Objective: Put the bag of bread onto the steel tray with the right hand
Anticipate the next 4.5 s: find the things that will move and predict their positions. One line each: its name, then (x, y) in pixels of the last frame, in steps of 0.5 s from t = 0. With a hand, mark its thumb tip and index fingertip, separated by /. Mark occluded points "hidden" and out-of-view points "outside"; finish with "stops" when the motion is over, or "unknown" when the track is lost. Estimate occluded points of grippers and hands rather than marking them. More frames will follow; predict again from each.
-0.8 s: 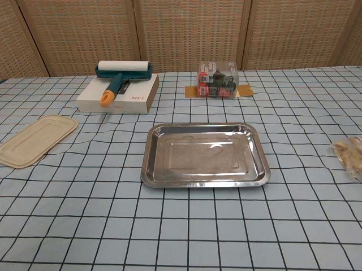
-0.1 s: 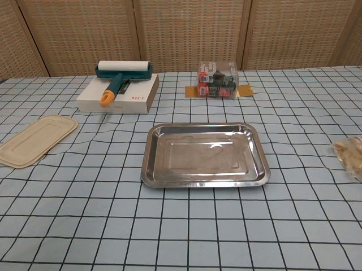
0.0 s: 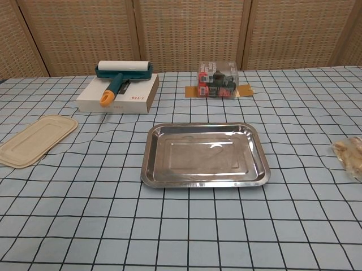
clear plastic bag of bread: (359, 159) (359, 159) (359, 159) (359, 159) (358, 152) (323, 129) (264, 135) (227, 145) (225, 155) (225, 155)
right robot hand: outside outside outside outside (361, 164)/(356, 133) (326, 145)/(312, 110) (268, 146)/(251, 109) (239, 143)/(217, 96) (293, 136)/(264, 67) (357, 132)/(329, 53)

